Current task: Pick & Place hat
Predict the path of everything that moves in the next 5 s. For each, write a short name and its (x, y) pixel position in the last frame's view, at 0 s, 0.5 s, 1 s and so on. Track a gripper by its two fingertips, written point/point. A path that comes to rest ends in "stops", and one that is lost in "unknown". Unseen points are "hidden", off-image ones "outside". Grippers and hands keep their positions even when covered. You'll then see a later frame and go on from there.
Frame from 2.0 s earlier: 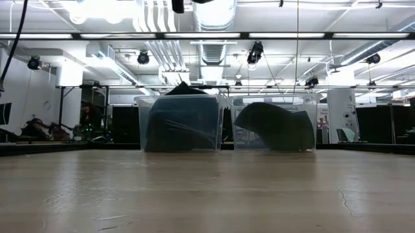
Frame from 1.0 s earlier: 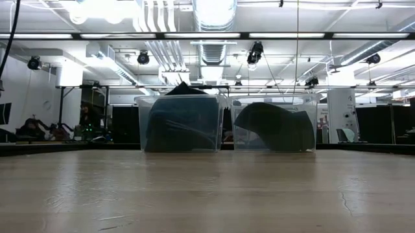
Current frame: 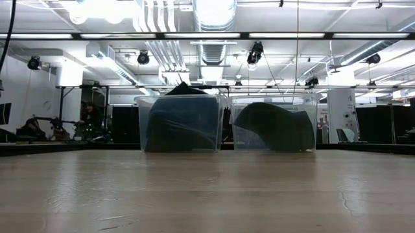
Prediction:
black cap: hidden (217, 1) (225, 20) (240, 50) (255, 80) (267, 97) (278, 105) (280, 106) (280, 107) (279, 109) (278, 111)
robot's right gripper: outside outside outside (278, 30)/(278, 30) (271, 60)/(271, 60) (289, 89)/(291, 90) (299, 87)/(315, 93) (282, 75)/(287, 77) (290, 96)/(290, 96) (303, 122)/(303, 122) (285, 103)/(285, 103)

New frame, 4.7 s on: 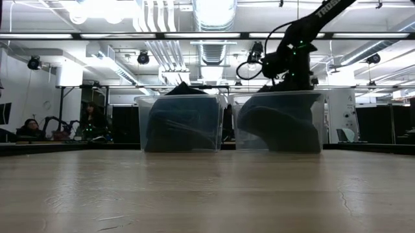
black cap: (279, 110) (277, 112) (276, 113) (278, 115) (284, 124) stops
robot's left gripper: outside outside outside outside outside outside outside (184, 16)/(184, 16) (154, 33)/(154, 33) (134, 51)/(134, 51) (121, 61)/(121, 61)
robot's right gripper: (300, 124)/(300, 124) (271, 87)/(271, 87) (257, 89)/(257, 89) (262, 97)/(262, 97) (265, 114)/(265, 114) (257, 74)/(257, 74) (236, 10)/(236, 10) (272, 7)/(272, 7) (294, 26)/(294, 26) (306, 44)/(306, 44) (310, 60)/(310, 60)

